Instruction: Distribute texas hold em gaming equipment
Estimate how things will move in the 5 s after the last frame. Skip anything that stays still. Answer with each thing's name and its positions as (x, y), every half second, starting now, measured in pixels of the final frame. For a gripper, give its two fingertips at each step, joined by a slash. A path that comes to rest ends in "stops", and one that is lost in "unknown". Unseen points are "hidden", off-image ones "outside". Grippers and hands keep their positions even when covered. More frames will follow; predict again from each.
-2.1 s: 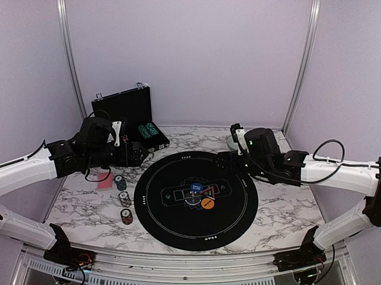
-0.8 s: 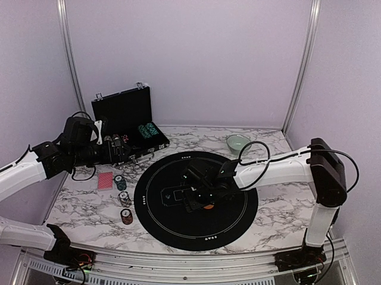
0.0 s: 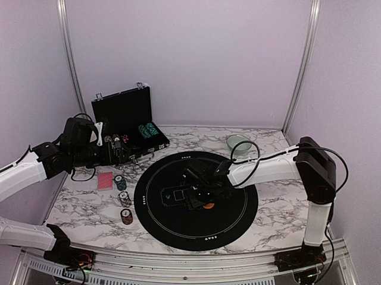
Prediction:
right gripper: (191, 210)/(185, 198) (188, 208)/(184, 197) (187, 208)/(183, 197) (186, 208)/(183, 197) (186, 208)/(183, 197) (185, 207)/(182, 197) (180, 208)/(177, 197) (174, 206)/(171, 196) (168, 202)/(165, 192) (174, 188)/(173, 179) (183, 172)/(183, 163)

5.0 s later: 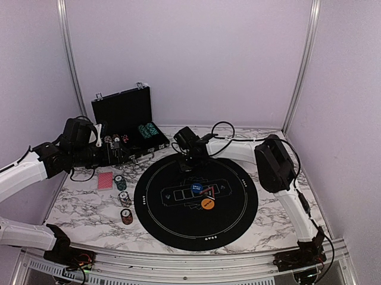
right gripper: (183, 172)/(183, 163) (184, 169)/(183, 160) (188, 177)/(186, 168) (193, 189)/(190, 180) (196, 193)/(193, 185) (204, 192)/(201, 184) (215, 190)/(213, 183) (226, 189)/(224, 181) (232, 189)/(230, 182) (232, 190)/(229, 181) (221, 203)/(218, 193)

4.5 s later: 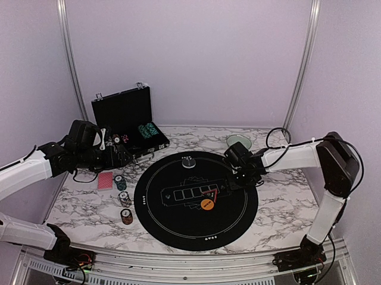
orange big blind button: (207, 204) (207, 204) (207, 204) hidden hidden hidden hidden (162, 204) hidden (161, 203) hidden
right gripper: (232, 190)/(229, 181) (222, 203)/(218, 193) (211, 215)/(206, 204) (200, 213)/(196, 203) (190, 211)/(186, 202) (179, 209)/(176, 200) (169, 209)/(166, 200) (159, 209)/(156, 199) (159, 212)/(155, 202) (165, 217)/(160, 206) (162, 215)/(157, 205)

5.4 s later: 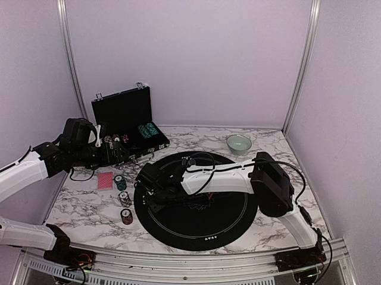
red and black triangular all-in marker: (209, 192) (209, 192) (209, 192) (209, 192) hidden hidden hidden hidden hidden (164, 214) (164, 214)
left gripper: (129, 154)/(130, 151) (129, 154)/(130, 151) (129, 154)/(130, 151) (129, 154)/(130, 151) (130, 155)/(130, 152) (130, 156)/(131, 153) (131, 157)/(131, 154) (130, 158)/(131, 155) (129, 159)/(130, 156) (128, 161)/(128, 158) (124, 166)/(125, 163)
right gripper: (155, 212)/(151, 202) (160, 212)/(155, 202) (194, 203)/(189, 192) (206, 199)/(201, 189) (203, 201)/(200, 192) (187, 209)/(184, 200) (167, 220)/(163, 211) (166, 214)/(162, 205) (168, 207)/(164, 197) (172, 195)/(168, 185) (199, 147)/(195, 140)

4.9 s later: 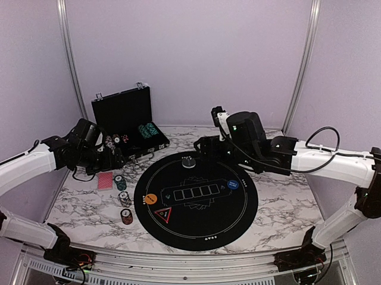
left gripper: (124, 164)/(125, 160) (123, 173)/(127, 170) (120, 179)/(127, 177) (118, 180)/(126, 178) (117, 181)/(126, 179) (116, 181)/(126, 179) (116, 181)/(126, 179) (115, 180)/(125, 179) (115, 180)/(124, 178) (115, 179)/(124, 177) (115, 177)/(124, 175)
right gripper: (197, 151)/(194, 144) (203, 138)/(198, 131) (197, 151)/(193, 145) (197, 155)/(194, 149) (198, 156)/(195, 150) stops

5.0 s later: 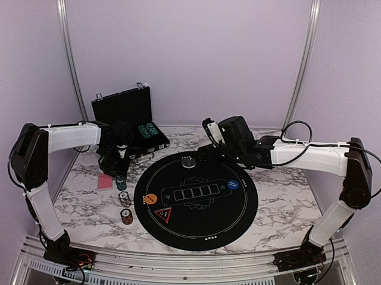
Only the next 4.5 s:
green poker chip: (120, 175) (127, 172) (150, 172) (169, 184) (185, 194) stops
left gripper: (115, 176)/(124, 175) (123, 173)/(132, 172) (146, 172)/(154, 172) (165, 184)/(174, 184) (181, 192)/(190, 194) (182, 188)/(193, 190) (183, 181)/(194, 182) (175, 163)/(182, 160) (155, 158)/(160, 153) (143, 142)/(144, 138)
right gripper: (199, 157)/(196, 151) (204, 159)/(201, 153) (226, 166)/(223, 159) (232, 170)/(229, 163) (237, 173)/(234, 166) (237, 173)/(234, 166) (235, 174)/(232, 167) (220, 176)/(216, 168) (204, 179)/(199, 171) (195, 189)/(189, 181)

